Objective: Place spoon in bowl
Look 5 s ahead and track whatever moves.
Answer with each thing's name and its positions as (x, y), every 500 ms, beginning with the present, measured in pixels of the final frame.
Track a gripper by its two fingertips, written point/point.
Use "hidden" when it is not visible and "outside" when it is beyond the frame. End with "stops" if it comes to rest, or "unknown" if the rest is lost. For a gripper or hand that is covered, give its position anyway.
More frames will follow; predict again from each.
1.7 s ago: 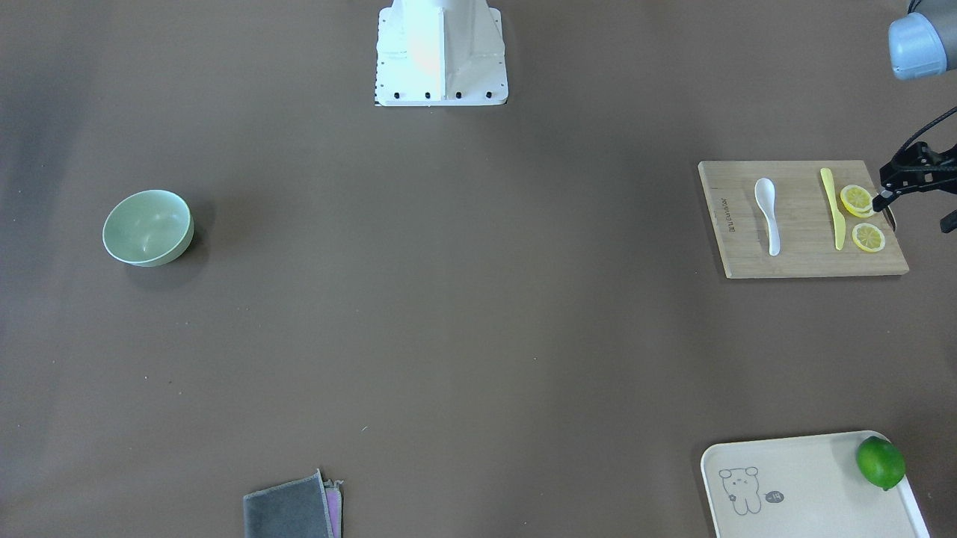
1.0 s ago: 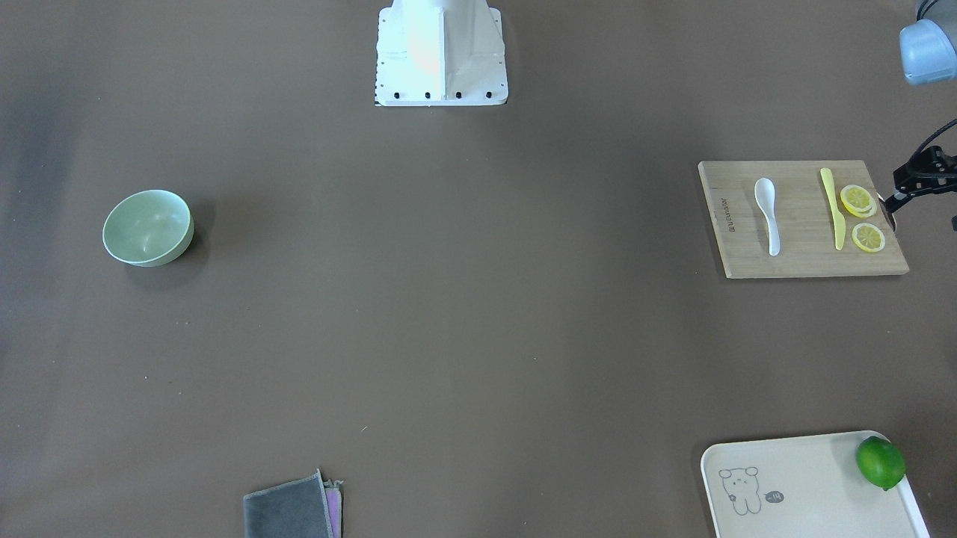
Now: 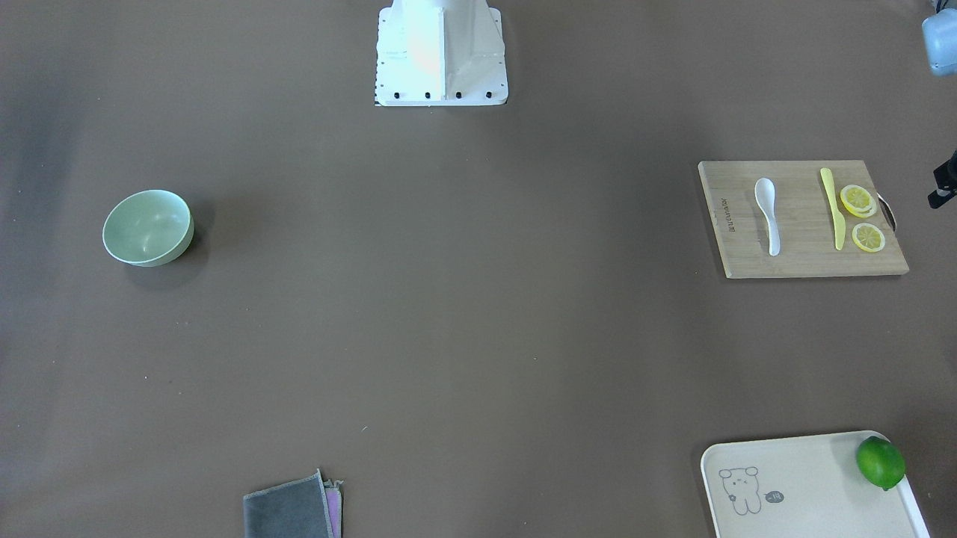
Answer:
light green bowl: (148, 229) (148, 229) (148, 229) (148, 229) (148, 229) (148, 229) (166, 230) (215, 233) (270, 234) (369, 216) (401, 214)
white spoon: (769, 214) (769, 214) (769, 214) (769, 214) (769, 214) (769, 214) (769, 214) (769, 214) (768, 214) (767, 215) (680, 208)
robot's left gripper: outside/(934, 203) outside/(921, 200) outside/(907, 205) (931, 226)/(871, 214) (863, 237)/(806, 226) (815, 232)/(762, 221) (794, 229)/(748, 220) (796, 234)/(760, 228) (789, 241)/(759, 235) (771, 241)/(761, 240) (733, 241)/(724, 239)
robot's right gripper: outside outside outside (21, 240)/outside (90, 244)/(35, 253) (120, 243)/(75, 251) (121, 245)/(106, 248) (145, 250)/(143, 251) (239, 243)/(237, 243) (335, 224)/(332, 225) (401, 207)/(397, 207)

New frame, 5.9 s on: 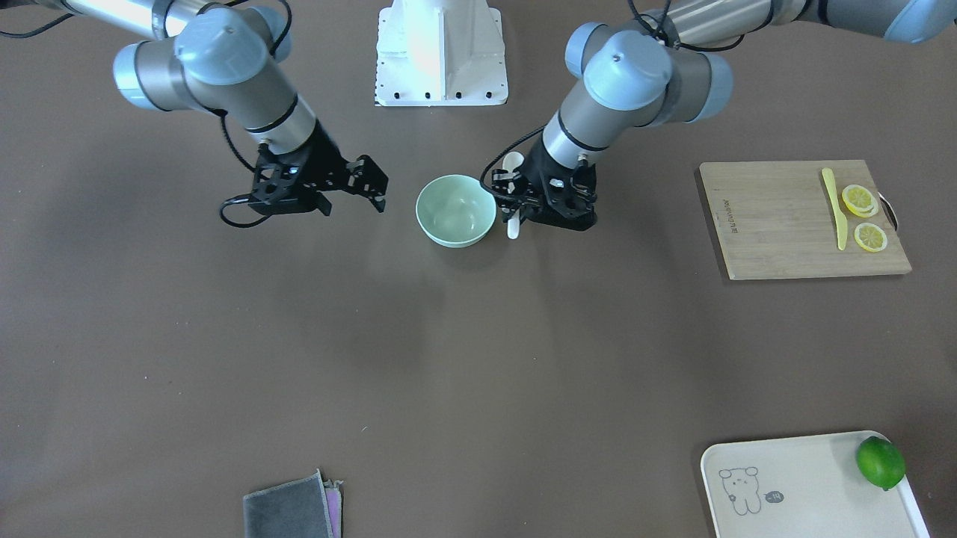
white spoon: (513, 193) (473, 219) (456, 230) stops
robot's left gripper: (505, 219)/(495, 217) (475, 218)/(452, 214) (522, 223)/(470, 212) (664, 227)/(606, 214) (867, 207)/(805, 189) (946, 177)/(889, 163) (943, 175)/(892, 161) outside/(916, 160) outside/(927, 155) outside/(931, 153) outside/(939, 152)
robot's right gripper: (362, 212)/(312, 216) (250, 231)/(198, 236) (157, 240)/(103, 245) (20, 257)/outside outside outside outside outside outside outside outside

